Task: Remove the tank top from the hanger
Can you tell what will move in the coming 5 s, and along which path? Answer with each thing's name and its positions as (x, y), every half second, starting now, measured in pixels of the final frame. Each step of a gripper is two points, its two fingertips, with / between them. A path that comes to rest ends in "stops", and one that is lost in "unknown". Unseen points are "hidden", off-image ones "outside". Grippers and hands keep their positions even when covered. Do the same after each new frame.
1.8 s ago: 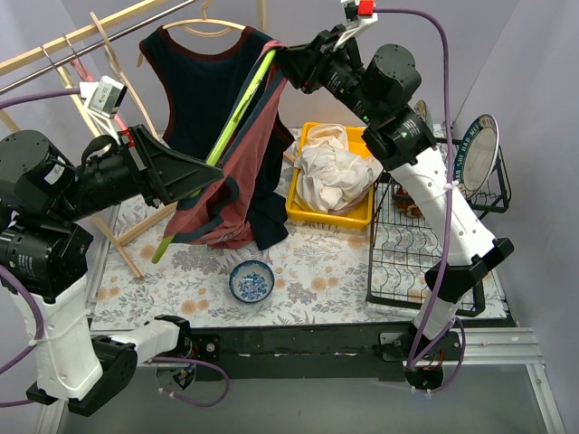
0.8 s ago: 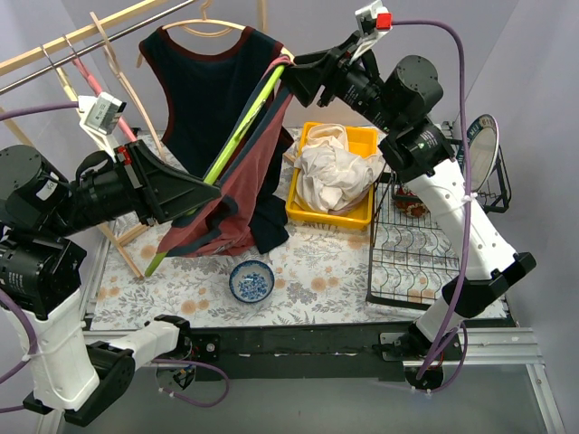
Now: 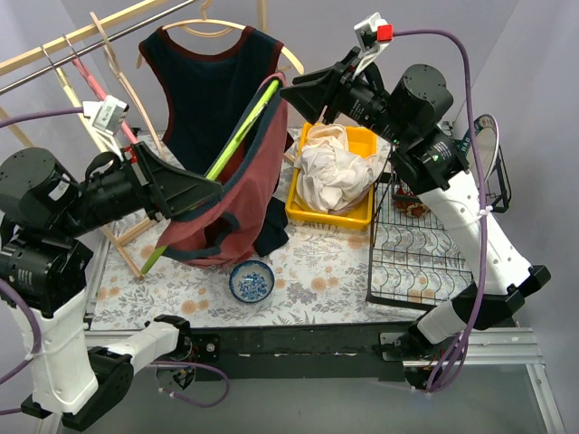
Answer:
lime green hanger: (214, 173) (214, 162) (214, 168) (214, 168) (215, 166) (213, 162) (207, 160) (205, 161) (203, 172) (202, 176) (203, 180)
robot's left gripper: (221, 179)/(222, 179) (224, 164)/(225, 164) (224, 175)/(224, 175) (225, 176)/(225, 176) (224, 176)/(224, 176) (225, 165)/(225, 165) (215, 164)/(215, 164) (214, 162)/(214, 162) (214, 171)/(214, 171) (214, 177)/(214, 177) (206, 191)/(207, 192)
robot's right gripper: (279, 90)/(292, 80) (281, 83)/(298, 73) (272, 84)/(287, 78) (271, 78)/(277, 75) (274, 74)/(274, 74) (279, 69)/(279, 69) (273, 71)/(273, 71) (270, 73)/(270, 73) (270, 91)/(270, 91) (274, 96)/(274, 96) (273, 104)/(273, 104)

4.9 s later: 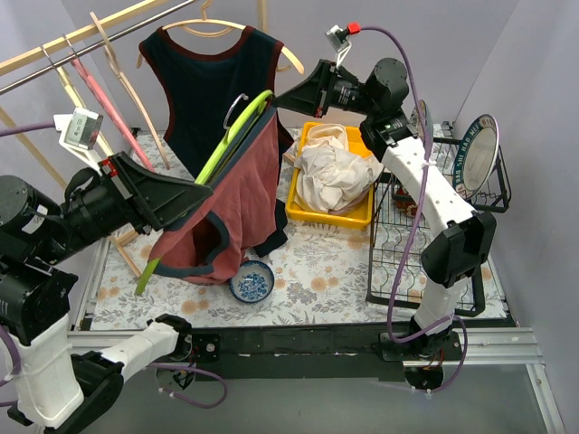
red tank top: (225, 204) (229, 201) (231, 199) (230, 200) (228, 188) (241, 186) (259, 168) (261, 171) (276, 169) (300, 158) (308, 170)
lime green hanger: (202, 181) (208, 177) (218, 170) (237, 152) (189, 116) (156, 71) (138, 66) (131, 69) (125, 81) (114, 98) (107, 111)
robot's left gripper: (209, 186)/(209, 186) (213, 189)/(214, 190) (229, 173)/(229, 173) (221, 184)/(220, 185) (200, 154)/(200, 155) (163, 58)/(163, 58) (150, 45)/(151, 45) (143, 78)/(144, 78) (153, 28)/(154, 28) (126, 109)/(127, 109) (155, 145)/(156, 146)
robot's right gripper: (274, 101)/(274, 101) (272, 98)/(272, 98) (276, 85)/(276, 85) (265, 90)/(265, 90) (287, 79)/(287, 79) (308, 96)/(308, 96) (345, 38)/(345, 38) (321, 49)/(321, 49) (334, 74)/(334, 74) outside (338, 94)/(339, 94)

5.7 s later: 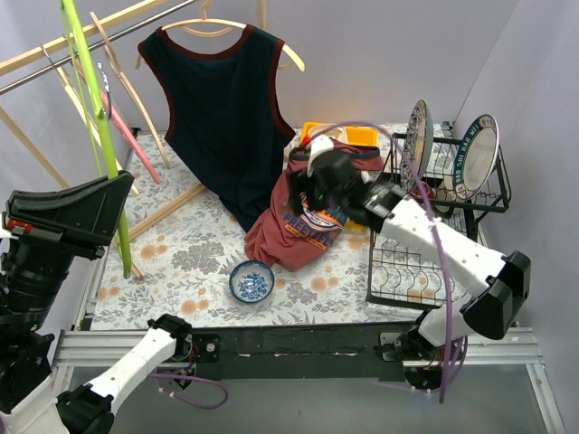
red tank top: (309, 203) (312, 201) (313, 199) (324, 181) (334, 152) (334, 150) (333, 155) stops
lime green hanger: (100, 127) (86, 135) (71, 136) (66, 134) (63, 134) (59, 132) (59, 129) (65, 127) (110, 133) (164, 141) (173, 131)
robot's left gripper: (127, 167)/(128, 167) (111, 180)/(111, 180) (105, 179)/(105, 179) (100, 176)/(101, 176) (102, 174)/(103, 174) (97, 174)/(97, 174) (97, 165)/(97, 165) (100, 162)/(101, 163) (122, 162)/(123, 162) (183, 156)/(184, 156) (183, 118)/(183, 117)
robot's right gripper: (288, 202)/(315, 192) (276, 239)/(306, 245) (293, 249)/(294, 249) (314, 204)/(314, 204) (341, 111)/(341, 111) (330, 166)/(331, 166) (327, 181)/(335, 182) (323, 183)/(345, 184) (321, 159)/(343, 159) (317, 172)/(331, 171) (320, 161)/(344, 161)

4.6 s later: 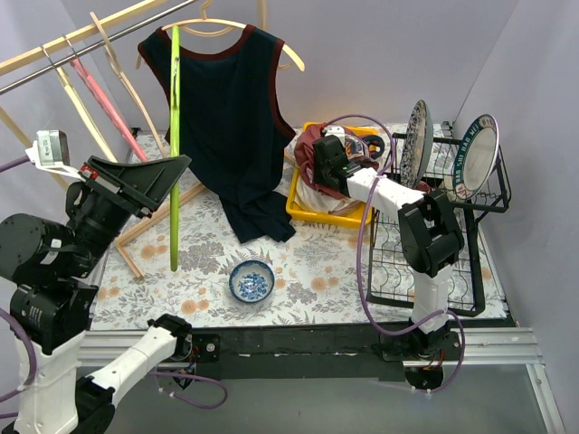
lime green hanger: (175, 143) (173, 127) (171, 112) (171, 101) (173, 99) (173, 98) (176, 96) (186, 89) (195, 87) (172, 91) (177, 77)
robot's left gripper: (187, 151)/(188, 151) (188, 114)/(188, 113) (188, 94)/(188, 93) (183, 77)/(183, 76) (183, 77)/(183, 76) (183, 78)/(183, 77) (184, 84)/(185, 83) (158, 89)/(162, 66) (102, 81)/(106, 69) (68, 115)/(71, 114) (77, 124)/(82, 122)
robot's right gripper: (321, 176)/(334, 175) (323, 149)/(350, 150) (264, 159)/(282, 142) (213, 156)/(235, 140) (230, 152)/(255, 134) (214, 163)/(234, 148) (206, 165)/(207, 164) (228, 157)/(231, 155) (237, 156)/(240, 154) (212, 152)/(215, 149) (209, 137)/(212, 135)

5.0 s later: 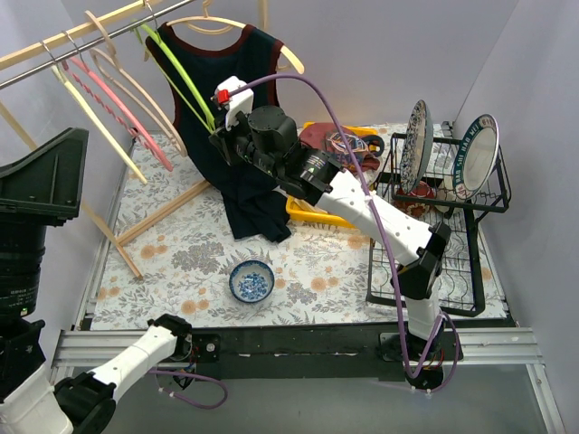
lime green hanger: (178, 78) (166, 72) (158, 82) (169, 85) (177, 84) (178, 83) (178, 82) (175, 84) stops
cream hanger with curled hook: (216, 34) (214, 35) (214, 36) (215, 36) (215, 36) (215, 36) (215, 36) (214, 37) (212, 41) (203, 42) (201, 41)
robot's left gripper: (76, 123)/(81, 122) (75, 127)/(80, 126) (83, 127)/(92, 130) (160, 104)/(173, 118) (219, 72)/(242, 54) (201, 68)/(226, 51) (175, 122)/(188, 122) (156, 137)/(168, 139) (136, 140)/(149, 142) (131, 139)/(146, 139) (121, 139)/(137, 138)
robot's right gripper: (210, 137)/(213, 135) (199, 135)/(202, 132) (186, 144)/(200, 134) (239, 166)/(262, 146) (288, 169)/(314, 149) (290, 90)/(321, 69) (285, 83)/(308, 59) (274, 77)/(290, 58) (254, 82)/(265, 69) (245, 79)/(252, 72) (242, 77)/(250, 70)

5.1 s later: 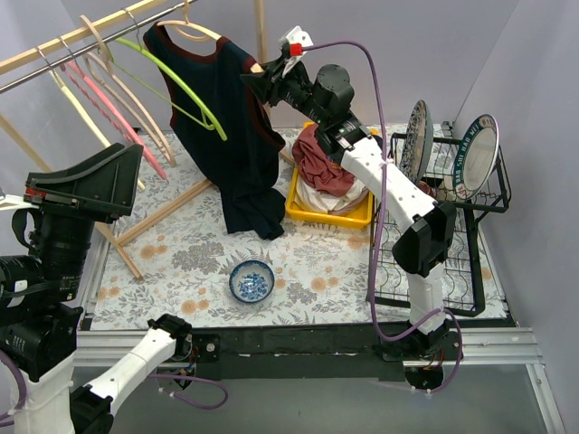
lime green hanger: (174, 84) (176, 83) (176, 83) (177, 83) (177, 83) (171, 86) (167, 90) (166, 92) (164, 93) (160, 95) (154, 96)
navy tank top with maroon trim: (223, 129) (217, 125) (221, 123) (231, 128) (247, 138) (255, 150) (258, 160) (256, 165) (255, 163) (255, 156) (253, 150)
cream hanger with curled hook: (201, 41) (193, 34) (203, 35) (222, 46) (247, 65) (254, 81) (256, 94) (253, 97) (255, 95) (258, 88) (255, 80)
robot's left gripper: (122, 140)/(137, 138) (120, 139)/(136, 139) (128, 124)/(150, 121) (163, 110)/(197, 103) (201, 72)/(230, 67) (229, 61)/(253, 59) (228, 59)/(251, 62) (245, 65)/(250, 67) (241, 67)/(242, 67) (232, 58)/(233, 58) (226, 54)/(228, 54)
robot's right gripper: (240, 75)/(247, 69) (235, 68)/(243, 62) (247, 71)/(255, 65) (262, 83)/(270, 77) (298, 111)/(306, 104) (309, 128)/(317, 119) (308, 135)/(315, 126) (307, 140)/(313, 131) (307, 137)/(320, 121) (333, 126)/(354, 115) (314, 115)/(334, 106)

